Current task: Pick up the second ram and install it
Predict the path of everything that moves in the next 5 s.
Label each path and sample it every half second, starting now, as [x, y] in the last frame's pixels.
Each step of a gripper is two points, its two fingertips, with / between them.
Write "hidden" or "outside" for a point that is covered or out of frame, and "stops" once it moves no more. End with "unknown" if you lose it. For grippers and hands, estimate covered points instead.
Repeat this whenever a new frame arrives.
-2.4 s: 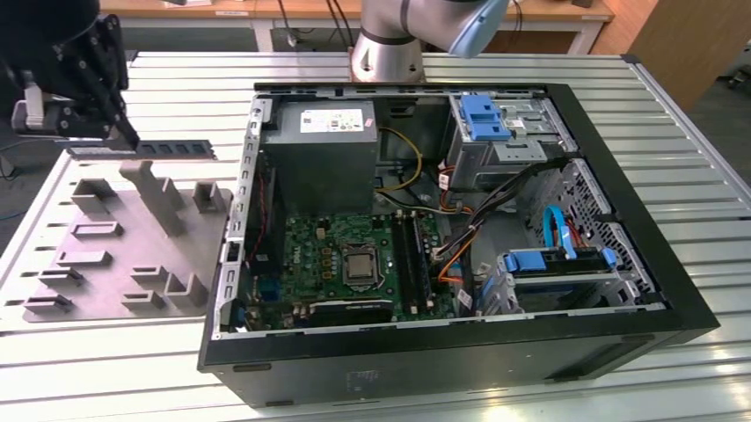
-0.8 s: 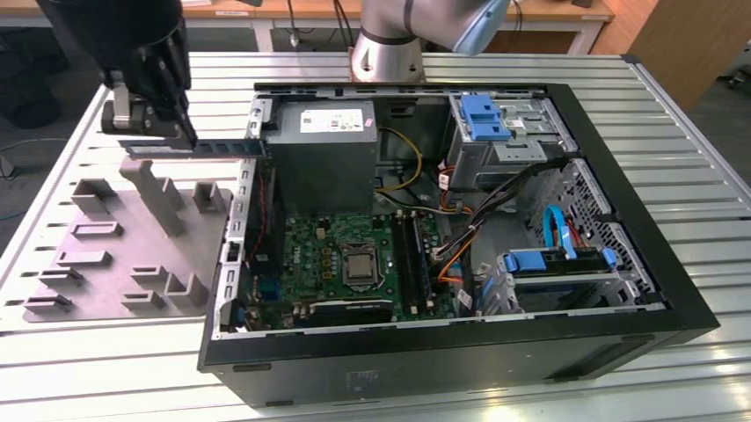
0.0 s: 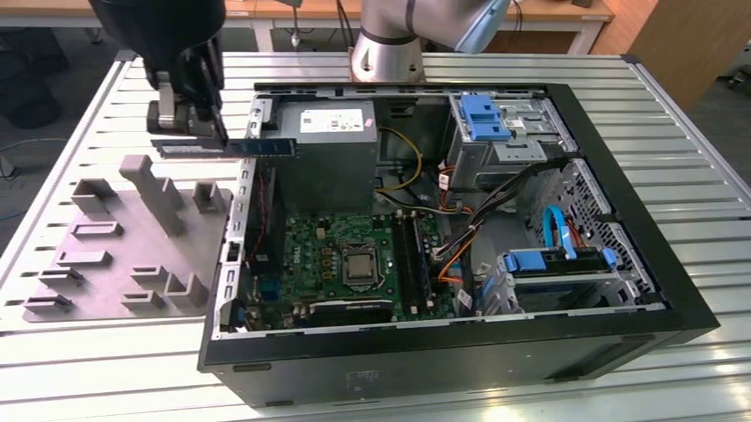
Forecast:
blue RAM stick: [224, 148] [245, 148] [265, 148] [285, 148] [304, 147] [320, 147] [337, 147] [354, 147] [368, 147] [377, 147] [380, 150]
gripper: [217, 151]/[216, 152] [237, 150]/[236, 152] [256, 150]/[256, 151] [276, 149]/[276, 151] [295, 149]/[295, 150] [313, 148]/[313, 150] [331, 148]/[331, 149] [348, 147]/[348, 149] [362, 147]/[362, 149] [373, 147]/[373, 149] [374, 149]/[374, 151]

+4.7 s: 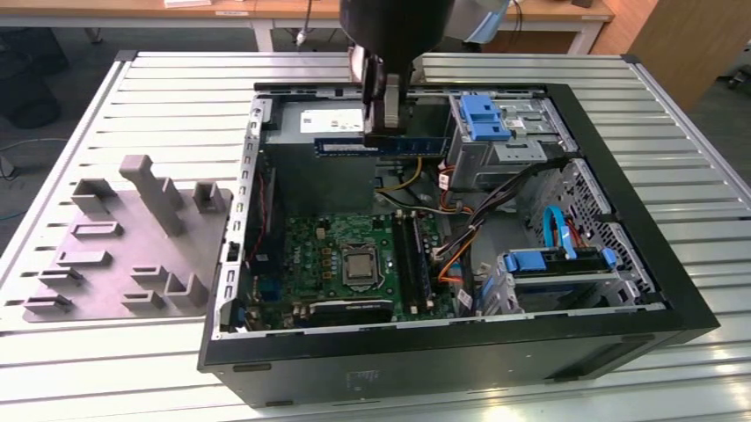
blue RAM stick: [380, 148] [380, 152] [380, 157] [380, 163] [380, 170] [379, 177] [379, 181] [379, 185] [379, 189] [379, 192] [379, 196]
gripper: [374, 147]/[374, 149] [374, 151]/[374, 153] [374, 157]/[374, 159] [374, 163]/[374, 164] [374, 169]/[374, 171] [374, 177]/[374, 178] [375, 183]/[375, 185] [375, 189]/[375, 191] [375, 192]/[375, 193] stops

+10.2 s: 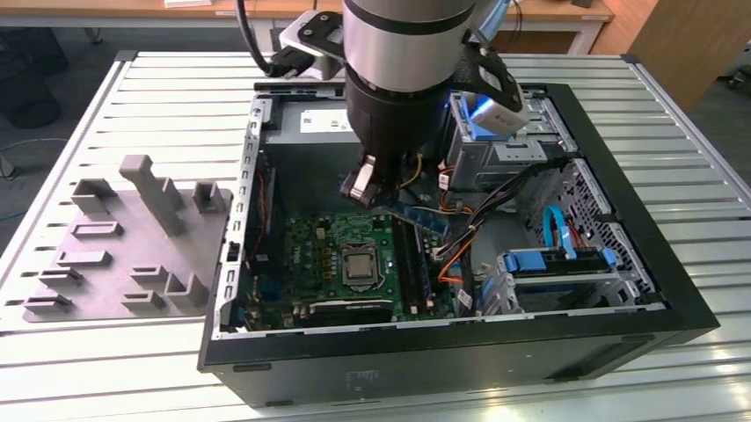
blue RAM stick: [388, 203] [390, 205] [391, 206] [392, 207] [393, 209] [395, 210] [396, 212] [398, 213] stops
gripper: [387, 203]/[386, 205] [389, 204]/[388, 206] [391, 205]/[390, 207] [393, 207]/[392, 208] [395, 208]/[393, 209] [397, 209]/[395, 210] [398, 211]/[397, 212] [400, 213]/[398, 213] [401, 214]/[400, 215] stops

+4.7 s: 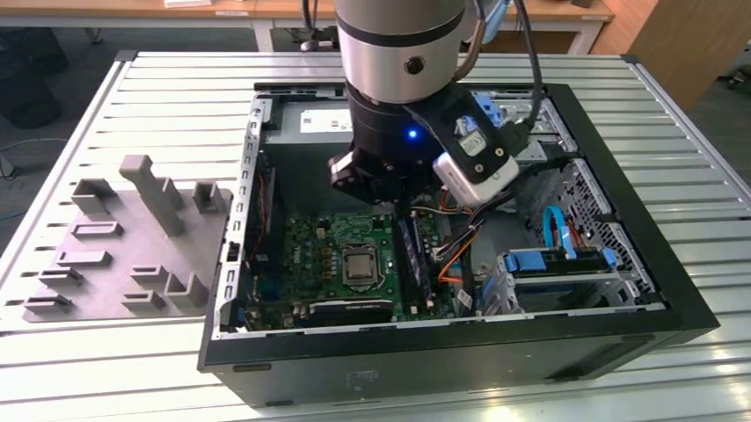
gripper: [403, 217]/[401, 217] [404, 219]/[402, 220] [404, 220]/[402, 220] [394, 221]/[393, 221] [384, 222]/[382, 222] [383, 222]/[382, 222] [388, 221]/[386, 221] [391, 217]/[390, 217] [394, 216]/[392, 217] stops

